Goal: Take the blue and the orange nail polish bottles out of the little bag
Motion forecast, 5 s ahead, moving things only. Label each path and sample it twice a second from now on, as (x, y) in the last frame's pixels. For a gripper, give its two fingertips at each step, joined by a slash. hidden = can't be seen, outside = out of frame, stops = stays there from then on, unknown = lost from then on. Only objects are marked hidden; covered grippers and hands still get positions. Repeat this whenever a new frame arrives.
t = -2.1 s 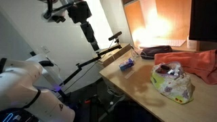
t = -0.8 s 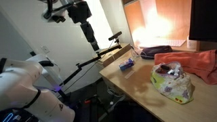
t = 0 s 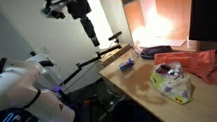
gripper: (98, 45)/(96, 41) (105, 20)/(101, 22) (119, 13)/(111, 17) (138, 13)/(127, 17) (160, 23)/(146, 26) (165, 34)/(150, 36) (165, 34)/(151, 35) (168, 39)/(151, 39) (167, 52)/(151, 48) (169, 60)/(153, 53) (187, 50)/(168, 46)

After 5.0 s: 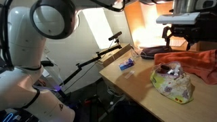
gripper: (187, 50)/(168, 46) (193, 43)/(174, 41) (178, 47)/(161, 44) (172, 54)/(157, 50) (172, 60)/(157, 55) (174, 61)/(158, 56) (174, 66)/(159, 60) (180, 76)/(165, 68) (183, 76)/(168, 68) (185, 72)/(169, 65) (183, 72)/(168, 65)

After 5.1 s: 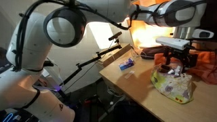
gripper: (183, 72)/(168, 65) (187, 76)/(171, 68) (182, 77)/(167, 68) (179, 75)/(164, 68) (175, 73)/(159, 67) (168, 72)/(153, 67) (169, 73)/(154, 67) (173, 73)/(157, 65) (174, 71)/(158, 64) (176, 73)/(161, 65) (179, 73)/(164, 65)

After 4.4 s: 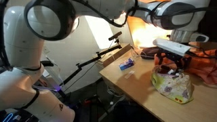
gripper: (176, 73)/(161, 65) (178, 73)/(163, 65) (180, 72)/(165, 64) (180, 74)/(166, 65) (184, 74)/(171, 65) (183, 74)/(170, 65) (181, 74)/(167, 66) (180, 74)/(166, 65) (173, 76)/(160, 67) (174, 76)/(160, 68) (175, 71)/(161, 63)

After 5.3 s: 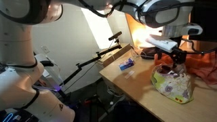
gripper: (174, 67)/(160, 60) (172, 67)/(160, 60) (173, 67)/(159, 59) (173, 68)/(162, 61) (171, 69)/(165, 65) (174, 72)/(164, 66) (176, 75)/(163, 66) (176, 75)/(162, 66) (180, 75)/(167, 65) (177, 75)/(169, 69) (176, 76)/(167, 69)

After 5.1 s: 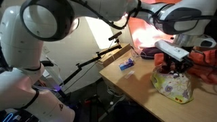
blue nail polish bottle: (171, 74) (170, 71) (171, 64) (177, 60) (185, 60) (189, 60) (182, 59) (174, 57) (172, 56) (170, 53) (165, 62)
gripper: (175, 75)/(168, 70) (173, 72)/(170, 70) (176, 62)/(173, 60) (181, 56)/(178, 55) (195, 55)/(191, 53) (195, 59)/(192, 57) (187, 56)/(184, 55) (178, 54)/(175, 53) (175, 53)/(172, 53) (173, 50)/(169, 51) (174, 48)/(166, 48)

